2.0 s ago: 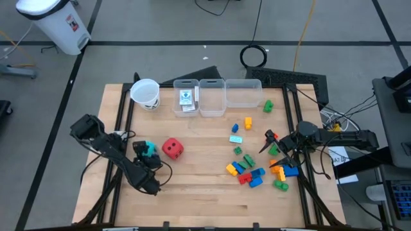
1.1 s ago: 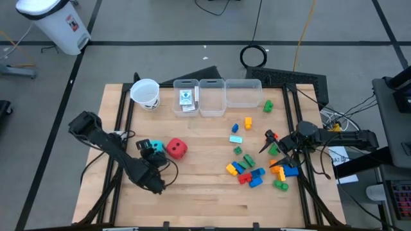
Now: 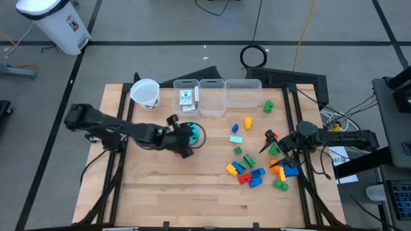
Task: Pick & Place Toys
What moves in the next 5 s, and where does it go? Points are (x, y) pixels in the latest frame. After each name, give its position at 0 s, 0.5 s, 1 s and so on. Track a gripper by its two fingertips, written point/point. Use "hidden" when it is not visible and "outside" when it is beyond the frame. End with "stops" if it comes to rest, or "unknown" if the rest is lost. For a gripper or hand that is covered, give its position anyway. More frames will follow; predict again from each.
teal die: (190, 133) hidden (178, 133) (179, 134) (178, 132) (179, 130) (179, 129) (184, 127) (200, 110) (209, 89) (209, 89)
red die: (175, 145) (130, 166) (148, 173) stops
robot's left gripper: (189, 135)/(189, 135) (196, 146)/(196, 146) (191, 138)/(191, 139) (168, 121)/(178, 132) (175, 124)/(180, 140) (176, 125)/(180, 139) (177, 128)/(180, 138) (180, 127)/(183, 134) (197, 107)/(200, 111) (210, 87)/(211, 91) (210, 88)/(211, 92)

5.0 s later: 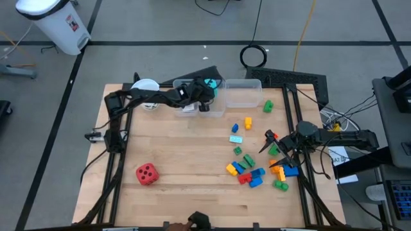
red die: (147, 174) (147, 174) (147, 174) (147, 174) (147, 174) (148, 173) (161, 161) (163, 150) (169, 150) (177, 154) (183, 157)
robot's left gripper: (210, 88)/(211, 92) (211, 87)/(212, 93) (204, 74)/(209, 85) (180, 97)/(187, 111) (143, 149)/(151, 157) (147, 174)/(147, 174) (182, 160)/(183, 161) (173, 145)/(173, 145) (156, 141)/(156, 142) (177, 147)/(177, 147) (179, 144)/(179, 144)

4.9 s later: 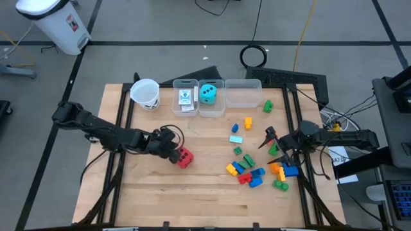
red die: (183, 157) (182, 157) (185, 158) (191, 159) (191, 159) (192, 159) (200, 158) (203, 151) (206, 143) (207, 108) (209, 100)
robot's left gripper: (179, 145)/(179, 145) (173, 151)/(173, 152) (175, 156)/(175, 156) (184, 155)/(185, 160) (177, 156)/(183, 162) (183, 151)/(190, 158) (191, 156)/(195, 160) (194, 155)/(196, 157) (201, 141)/(202, 143) (204, 102)/(205, 103) (208, 97)/(208, 97)
robot's right gripper: (267, 162)/(259, 149) (280, 154)/(270, 141) (263, 135)/(259, 123) (253, 144)/(249, 131) (251, 152)/(246, 138) stops

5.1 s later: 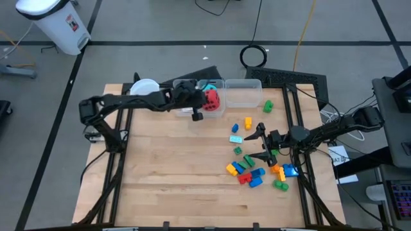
robot's left gripper: (208, 98)/(208, 98) (205, 98)/(205, 98) (206, 103)/(206, 103) (207, 101)/(207, 107) (200, 94)/(202, 107) (169, 105)/(170, 116) (167, 118)/(168, 129) (163, 116)/(166, 127) (160, 119)/(162, 130) stops
robot's right gripper: (250, 153)/(245, 139) (250, 153)/(245, 139) (250, 153)/(245, 139) (250, 153)/(245, 139) (249, 153)/(245, 139) (252, 144)/(249, 129) (250, 140)/(247, 126) (240, 140)/(240, 127) (248, 128)/(252, 117) (261, 108)/(270, 105) (260, 104)/(269, 102)

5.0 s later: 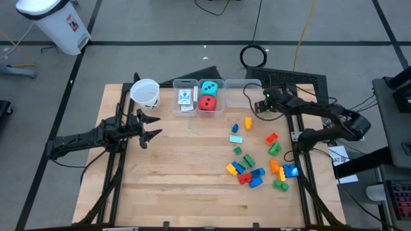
green toy block: (268, 106) hidden (270, 112) (269, 113) (267, 114) (261, 110) (244, 93) (234, 91) (233, 96) stops
robot's right gripper: (260, 104)/(269, 102) (264, 109)/(270, 107) (266, 108)/(274, 106) (267, 114)/(276, 112) (269, 115)/(274, 114) (259, 112)/(263, 111) (239, 91)/(242, 88) (233, 91)/(238, 88) (234, 92)/(240, 86) (260, 123)/(267, 116) (269, 141)/(277, 137)

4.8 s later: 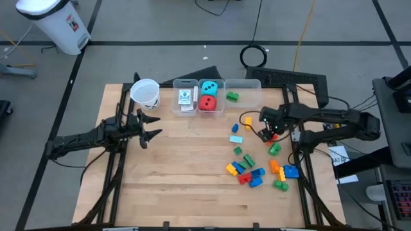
red-orange toy block: (272, 139) hidden (262, 133) (259, 131) (241, 103) (240, 92) stops
robot's right gripper: (267, 136)/(275, 131) (262, 142)/(269, 137) (260, 137)/(266, 131) (260, 133)/(261, 131) (239, 105)/(240, 104) (241, 92)/(242, 91) (239, 91)/(243, 86) (250, 117)/(256, 109) (268, 147)/(276, 142) (270, 153)/(277, 148) (257, 153)/(262, 146)

